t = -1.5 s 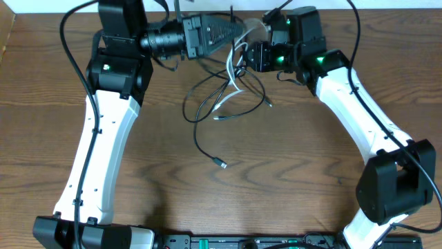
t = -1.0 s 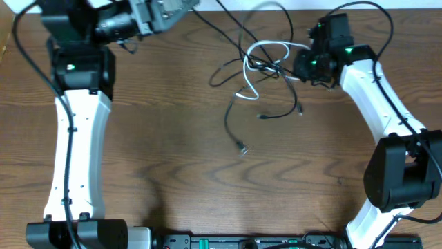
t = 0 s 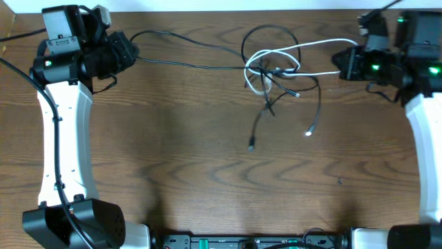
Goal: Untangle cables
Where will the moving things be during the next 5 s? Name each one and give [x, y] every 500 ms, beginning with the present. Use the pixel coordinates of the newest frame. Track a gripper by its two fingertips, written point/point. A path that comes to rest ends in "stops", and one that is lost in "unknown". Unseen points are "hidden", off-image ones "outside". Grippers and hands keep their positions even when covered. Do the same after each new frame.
white cable: [287, 64] [300, 65] [313, 66] [324, 71] [329, 82] [328, 92] [297, 96] [266, 101] [254, 102] [254, 102] [240, 89]
long black cable: [224, 66] [215, 72] [206, 79] [199, 84] [197, 87] [196, 90] [202, 99] [208, 108] [211, 112] [211, 111] [201, 109]
short black cable: [282, 73] [276, 78] [270, 83] [266, 87] [265, 89] [264, 91] [265, 95] [266, 99] [266, 100] [264, 98] [247, 84]
robot's left gripper: [133, 52]/[134, 52] [108, 65]/[110, 64] [95, 75]/[96, 74] [94, 75]/[95, 74] [94, 75]/[95, 74] [99, 73]/[101, 72] [126, 70]/[142, 66] [189, 68]/[210, 74] [225, 93]/[242, 103] [229, 101]/[236, 105] [223, 68]/[224, 68]
robot's right gripper: [335, 59]/[335, 59] [353, 63]/[353, 63] [378, 69]/[378, 69] [416, 71]/[416, 71] [439, 94]/[439, 94] [392, 82]/[411, 93] [347, 69]/[374, 76] [350, 72]/[378, 80] [331, 71]/[356, 77] [304, 72]/[328, 74] [271, 75]/[290, 73]

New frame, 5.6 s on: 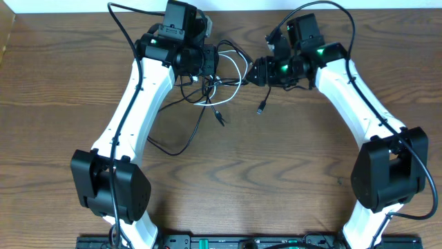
white cable: [227, 81] [225, 81] [221, 84] [224, 75] [227, 67] [231, 66] [233, 66] [229, 66] [222, 68] [228, 67] [249, 72]
long black cable: [192, 109] [192, 109] [192, 109] [196, 104] [200, 99] [204, 96] [208, 95] [205, 96] [196, 97] [211, 94] [213, 93]
short black cable: [233, 75] [232, 75] [232, 75] [233, 70] [233, 65] [238, 62] [241, 61] [239, 60] [236, 60] [234, 61] [226, 64]
robot's left gripper: [212, 64]/[213, 64] [212, 64]/[213, 63] [211, 64]/[212, 63] [201, 61]/[202, 61] [204, 55]/[205, 55] [229, 43]/[229, 43] [230, 39]/[231, 39] [230, 39]/[230, 38] [229, 38]/[230, 38] [225, 39]/[226, 39] [194, 42]/[195, 42]
robot's right gripper: [246, 78]/[260, 80] [223, 91]/[235, 93] [228, 95]/[228, 95] [312, 37]/[312, 37] [319, 44]/[322, 45] [258, 70]/[265, 71] [246, 70]/[247, 71] [238, 64]/[239, 63] [219, 62]/[224, 63] [243, 74]/[243, 74] [307, 100]/[307, 100]

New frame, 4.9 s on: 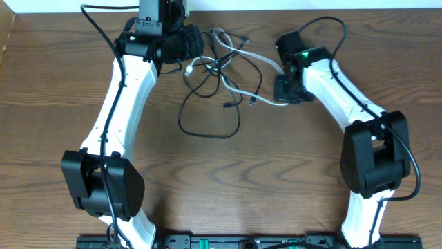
white cable: [239, 71] [287, 79] [300, 102] [289, 114] [283, 121] [283, 121] [283, 121] [283, 121] [283, 121] [281, 124] [275, 130]
long black cable: [211, 95] [221, 84] [208, 92] [196, 107] [189, 116] stops
short black cable: [229, 65] [214, 59] [209, 61] [203, 66] [200, 69] stops
robot's left gripper: [199, 43]/[200, 43] [173, 42]/[174, 41] [160, 44]/[161, 44] [163, 64]/[164, 64] [177, 68]/[178, 67] stops
robot's right gripper: [292, 99]/[292, 99] [353, 106]/[353, 106] [367, 109]/[367, 109] [332, 106]/[338, 107] [310, 95]/[336, 94] [315, 94]/[341, 94] [269, 96]/[287, 87] [246, 132]/[257, 115] [240, 140]/[247, 126] [239, 130]/[239, 130] [244, 134]/[244, 134]

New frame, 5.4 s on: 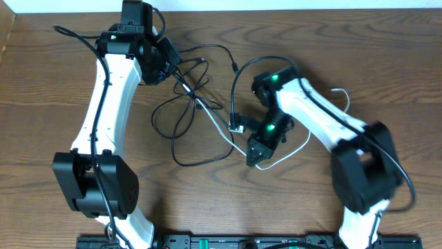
white cable: [271, 135] [243, 131] [239, 138] [239, 138] [239, 138] [237, 139] [236, 140] [249, 117] [252, 115] stops
long black cable: [191, 119] [188, 119] [192, 124] [192, 124] [192, 125] [189, 126] [186, 128] [192, 133] stops
short black cable: [200, 71] [200, 73] [202, 73] [201, 73] [200, 73] [200, 73] [199, 72] [204, 78] stops
robot's left gripper: [175, 68]/[176, 67] [173, 69]/[176, 67] [160, 81]/[186, 71] [163, 100]/[187, 93] [158, 105]/[180, 97] [148, 105]/[170, 95] stops
robot's right gripper: [249, 164]/[249, 164] [283, 113]/[283, 113] [285, 98]/[285, 98] [266, 98]/[266, 98] [222, 136]/[230, 126] [195, 160]/[201, 151] [194, 141]/[194, 141] [310, 31]/[310, 31] [302, 55]/[311, 54] [245, 94]/[261, 93] [235, 103]/[252, 105]

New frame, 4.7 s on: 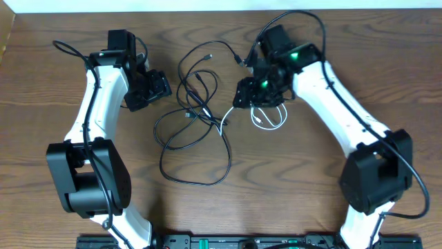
white cable: [253, 116] [253, 116] [251, 116] [250, 116] [253, 110] [275, 82] [274, 88] [274, 94] [274, 99] [275, 101] [276, 103]
long black cable: [193, 134] [193, 134] [194, 134] [195, 134] [211, 126] [290, 83] [272, 95] [255, 108] [240, 118] [239, 121] [237, 124]
short black cable: [204, 80] [204, 80] [204, 80] [204, 80] [212, 77] [252, 61] [255, 71] [257, 81] [259, 89] stops
robot's left gripper: [149, 104]/[171, 93] [149, 104]/[171, 93] [149, 104]/[171, 93] [149, 104]/[171, 93] [149, 104]/[171, 93] [149, 104]/[171, 93] [149, 104]/[171, 93] [151, 102]/[173, 91] [198, 95]/[219, 90] [228, 82]/[250, 79] [238, 95]/[259, 92]
robot's right gripper: [235, 104]/[251, 105] [234, 102]/[253, 105] [219, 108]/[238, 110] [216, 110]/[234, 111] [226, 96]/[226, 96] [297, 37]/[297, 37] [263, 59]/[263, 59] [282, 67]/[282, 67] [279, 77]/[279, 77] [285, 89]/[285, 89] [276, 110]/[276, 110]

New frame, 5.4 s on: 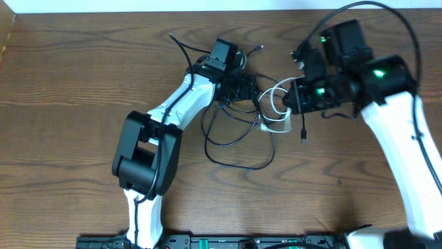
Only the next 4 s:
white cable: [276, 105] [314, 81] [353, 57] [388, 40] [410, 49] [431, 59] [436, 61] [436, 61] hidden
long black cable: [236, 126] [228, 130] [220, 135] [214, 138] stops
short black cable: [259, 93] [258, 98] [257, 102] [256, 106] stops
robot's left gripper: [241, 94]/[259, 91] [252, 104]/[263, 103] [239, 103]/[251, 102] [228, 90]/[243, 89] [227, 93]/[243, 92] [219, 92]/[240, 92] [187, 69]/[217, 68] [190, 98]/[215, 96] [210, 120]/[230, 118]
robot's right gripper: [284, 101]/[284, 101] [288, 103]/[288, 103] [357, 41]/[357, 41] outside outside [439, 25]/outside [404, 21]/[433, 38] [347, 35]/[377, 44] [338, 44]/[369, 53]

